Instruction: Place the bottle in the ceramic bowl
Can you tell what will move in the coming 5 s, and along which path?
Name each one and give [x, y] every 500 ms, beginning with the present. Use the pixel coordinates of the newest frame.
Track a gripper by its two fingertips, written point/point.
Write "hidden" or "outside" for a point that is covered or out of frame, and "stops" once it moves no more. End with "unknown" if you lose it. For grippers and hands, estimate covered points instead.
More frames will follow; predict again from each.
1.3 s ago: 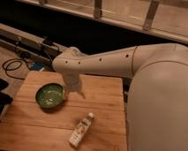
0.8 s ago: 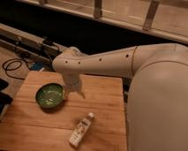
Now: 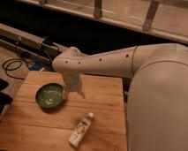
white labeled plastic bottle: [81, 130] [81, 130] [81, 130] [81, 130] [81, 130] [81, 130] [81, 130] [85, 132] [85, 128] [75, 115] [65, 102]
robot's right gripper: [66, 99]/[84, 97] [66, 99]/[84, 97] [66, 99]/[84, 97] [70, 101]/[87, 100] [76, 105]/[93, 105] [81, 110]/[97, 111] [84, 118]/[96, 119] [89, 119]/[91, 119] [89, 116]/[90, 116] [75, 100]/[76, 100] [63, 85]/[64, 85]

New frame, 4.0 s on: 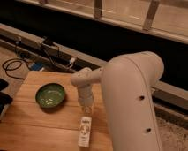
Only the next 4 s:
white labeled plastic bottle: [85, 128] [75, 115] [65, 102] [56, 92] [52, 92] [49, 91] [49, 91] [50, 90] [50, 89]
robot's right gripper: [89, 116]/[90, 116] [75, 100]/[76, 100] [63, 85]/[64, 85] [53, 80]/[54, 79] [47, 78]/[48, 77] [40, 78]/[41, 78] [41, 76]/[42, 75] [38, 78]/[46, 74] [32, 81]/[51, 70]

